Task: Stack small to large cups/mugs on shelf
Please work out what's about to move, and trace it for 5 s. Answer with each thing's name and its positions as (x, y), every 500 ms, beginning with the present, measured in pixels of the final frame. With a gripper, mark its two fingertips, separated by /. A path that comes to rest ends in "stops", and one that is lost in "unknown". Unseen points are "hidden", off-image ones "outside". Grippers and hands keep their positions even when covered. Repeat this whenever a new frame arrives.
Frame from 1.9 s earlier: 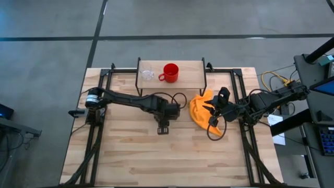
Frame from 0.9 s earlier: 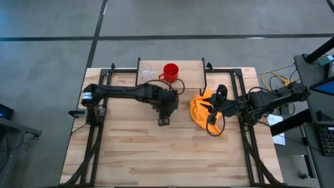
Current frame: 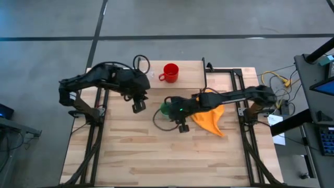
robot's right gripper: (170, 121)/(170, 118) (166, 116)/(166, 113) (169, 114)/(168, 112) (166, 116)/(166, 113) (170, 116)/(170, 113) (171, 117)/(171, 114) (169, 117)/(169, 115) (173, 114)/(173, 114) (185, 100)/(185, 100) (194, 79)/(194, 79) (193, 71)/(193, 71)

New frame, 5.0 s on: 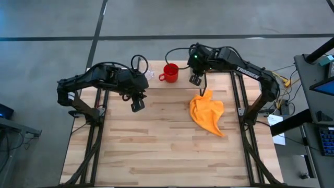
robot's left gripper: (145, 91)/(146, 95) (145, 90)/(146, 94) (145, 89)/(146, 93) (145, 89)/(146, 93) (142, 81)/(143, 85) (131, 81)/(132, 84) (129, 93)/(129, 95) (117, 95)/(116, 98) (120, 96)/(120, 98) (128, 102)/(128, 104) (131, 104)/(130, 107)
robot's right gripper: (193, 71)/(193, 71) (191, 74)/(192, 72) (192, 72)/(194, 69) (200, 62)/(202, 60) (208, 74)/(209, 72) (219, 89)/(218, 87) (215, 99)/(214, 97) (223, 100)/(222, 99) (224, 102)/(224, 100) (218, 104)/(217, 103) (213, 106)/(212, 105)

